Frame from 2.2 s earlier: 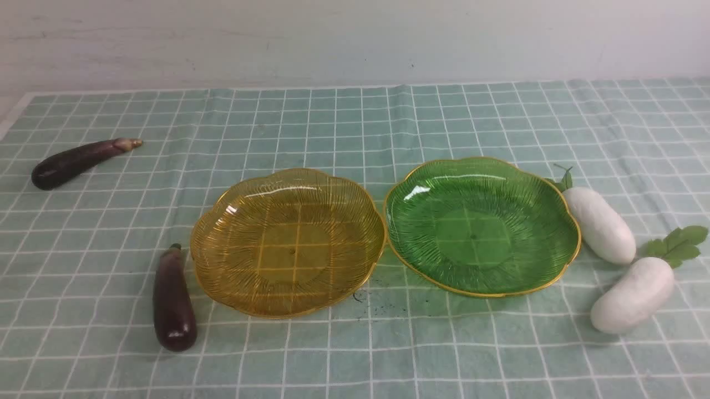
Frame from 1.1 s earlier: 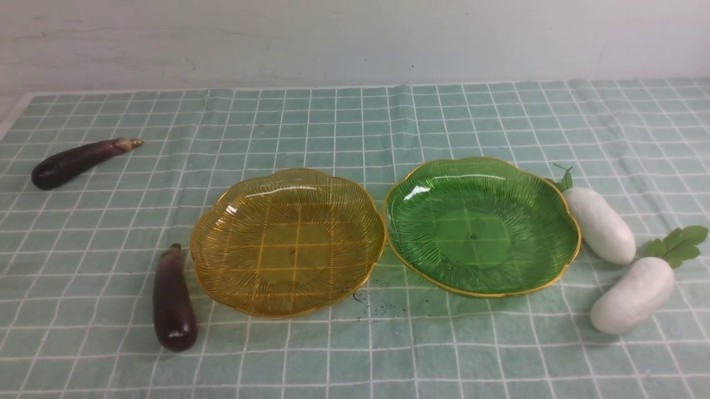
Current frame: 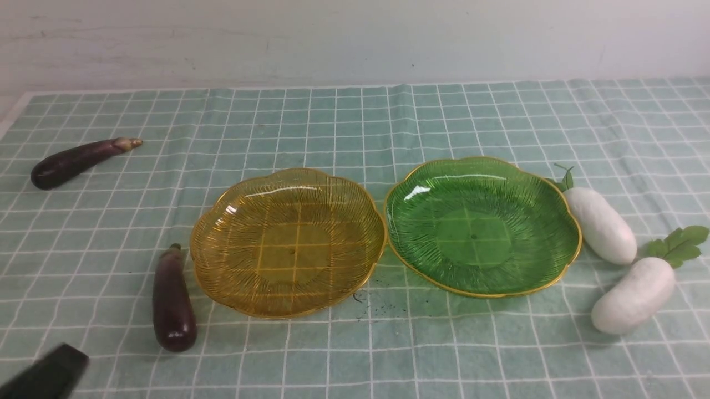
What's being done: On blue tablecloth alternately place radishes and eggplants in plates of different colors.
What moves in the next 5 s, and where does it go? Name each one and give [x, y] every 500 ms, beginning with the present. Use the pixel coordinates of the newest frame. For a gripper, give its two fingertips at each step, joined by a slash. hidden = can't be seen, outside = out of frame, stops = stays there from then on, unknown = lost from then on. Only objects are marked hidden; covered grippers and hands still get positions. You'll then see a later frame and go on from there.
slender purple eggplant with tan stem: [80, 161] [80, 161] [80, 161] [80, 161] [79, 160] [76, 155] [91, 153] [148, 167] [206, 181] [282, 231] [308, 257]
robot's left gripper: [79, 359]/[79, 359] [122, 261]/[122, 261] [97, 128]/[98, 128] [63, 130]/[70, 131] [36, 126]/[79, 141] [49, 139]/[87, 159] [56, 146]/[78, 159] [35, 121]/[61, 135] [123, 118]/[151, 119] [277, 239]/[303, 244] [295, 229]/[337, 240]
robot's right gripper: outside [696, 304]/[703, 302] [687, 318]/[694, 316] [686, 302]/[692, 300] [685, 281]/[692, 279] [685, 270]/[692, 268] [686, 273]/[693, 272] [686, 273]/[693, 272] [686, 276]/[693, 275] stops

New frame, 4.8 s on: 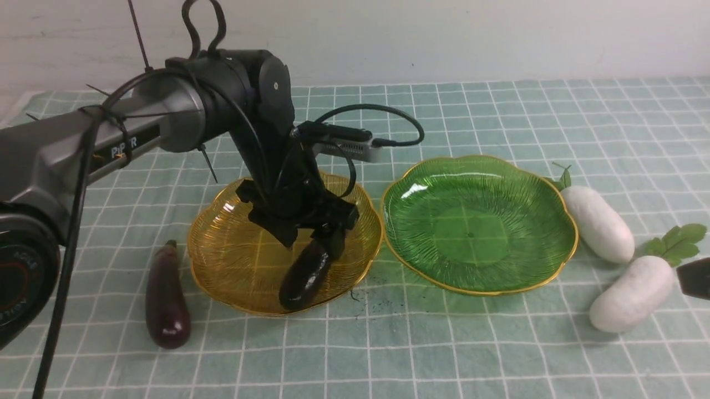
slender purple eggplant with tan stem: [314, 259] [298, 254] [262, 233] [259, 231] [264, 235] [259, 232] stops
purple eggplant with green stem: [167, 298] [167, 298] [167, 298] [169, 298] [171, 297] [155, 247] [280, 235] [294, 258] [309, 263] stops
white radish with large leaves: [633, 292] [633, 292] [633, 292] [633, 292] [633, 292] [633, 292] [633, 292] [633, 292] [633, 292] [633, 292] [645, 269]
robot's left gripper: [297, 244]/[336, 255] [294, 161]/[297, 162] [169, 276]/[185, 279] [127, 281]/[177, 275] [152, 325]/[197, 325] [127, 273]/[164, 283] [257, 257]/[289, 263] [270, 270]/[309, 280] [274, 242]/[316, 253] [275, 236]/[318, 247] [275, 236]/[318, 247]
robot's right gripper: [686, 279]/[693, 278] [682, 288]/[688, 286] [673, 301]/[680, 300] [672, 299]/[679, 297] [672, 294]/[679, 292] [672, 293]/[679, 292] [673, 291]/[679, 289] [676, 267]/[684, 267] [668, 257]/outside [630, 256]/[679, 283] [627, 288]/[676, 315]

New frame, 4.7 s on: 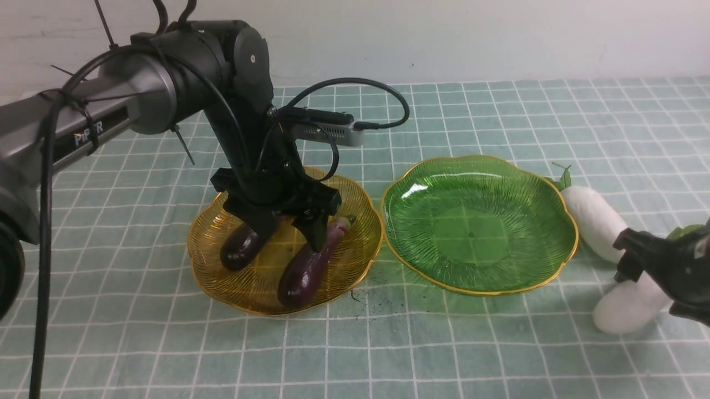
white radish with large leaves: [638, 293] [650, 248] [649, 206] [492, 202] [463, 225] stops
white radish with small leaves: [597, 222] [597, 222] [597, 222] [597, 222] [597, 222] [596, 219] [595, 217] [594, 212] [584, 163] [548, 163] [501, 209]
robot's right gripper: [628, 277]/[677, 304] [637, 287]/[679, 306] [641, 182]/[684, 196] [461, 197]/[497, 194] [498, 186]/[552, 177] [609, 216]/[663, 211] [602, 240]/[651, 231] [596, 252]/[637, 237] [637, 191]/[674, 173] [515, 213]/[548, 211] [496, 231]/[541, 230]

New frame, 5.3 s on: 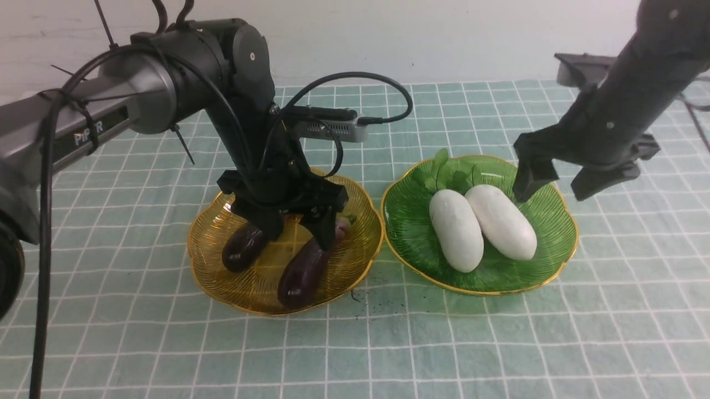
robot's left gripper: [283, 237]/[327, 245] [283, 237]/[327, 245] [283, 237]/[327, 245] [282, 236]/[325, 245] [279, 235]/[322, 245] [277, 235]/[320, 245] [276, 236]/[316, 246] [315, 192]/[315, 192] [282, 127]/[282, 127] [119, 204]/[119, 204] [89, 382]/[89, 382]
robot's right gripper: [520, 198]/[571, 196] [656, 284]/[702, 274] [683, 301]/[689, 300] [682, 205]/[682, 205] [678, 208]/[679, 208] outside outside outside outside stops

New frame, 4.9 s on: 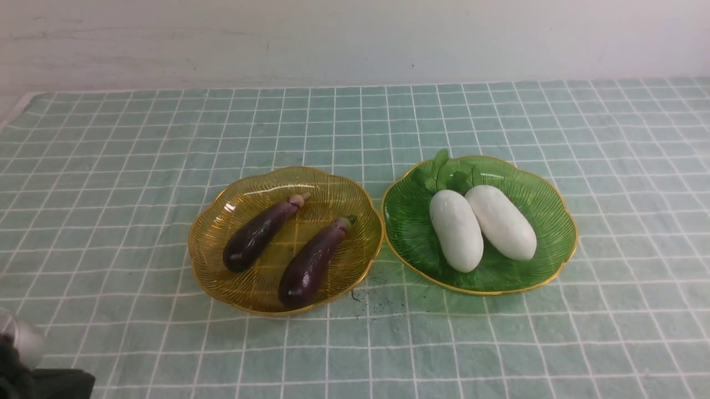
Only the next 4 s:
robot's left gripper: [77, 389]/[77, 389] [118, 324]/[118, 324] [116, 327]/[116, 327] [15, 352]/[15, 352] outside stops

